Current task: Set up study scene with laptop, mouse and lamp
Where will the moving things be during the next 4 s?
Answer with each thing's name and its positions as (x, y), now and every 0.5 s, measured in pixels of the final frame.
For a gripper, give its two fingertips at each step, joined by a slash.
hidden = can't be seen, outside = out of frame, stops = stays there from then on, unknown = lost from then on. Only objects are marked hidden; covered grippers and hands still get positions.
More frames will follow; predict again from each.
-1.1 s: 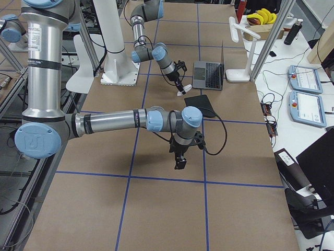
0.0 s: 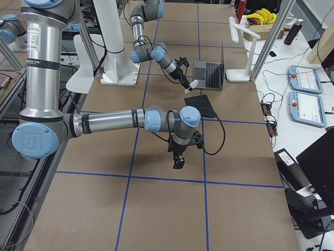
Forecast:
white computer mouse: (192, 86) (194, 90) (196, 95) (198, 98) stops
robot's left gripper: (190, 86)/(192, 90) (192, 84)/(194, 88) (192, 83)/(194, 88) (192, 82)/(194, 88) (191, 78)/(193, 84) (187, 66)/(189, 72) (194, 54)/(195, 61) (199, 41)/(200, 48) (201, 28)/(201, 35)
robot's right gripper: (170, 153)/(175, 168) (169, 152)/(174, 167) (169, 152)/(174, 167) (168, 152)/(173, 167) (170, 152)/(175, 167) (171, 153)/(176, 168) (170, 155)/(175, 171) (172, 155)/(175, 172) (175, 157)/(179, 173)

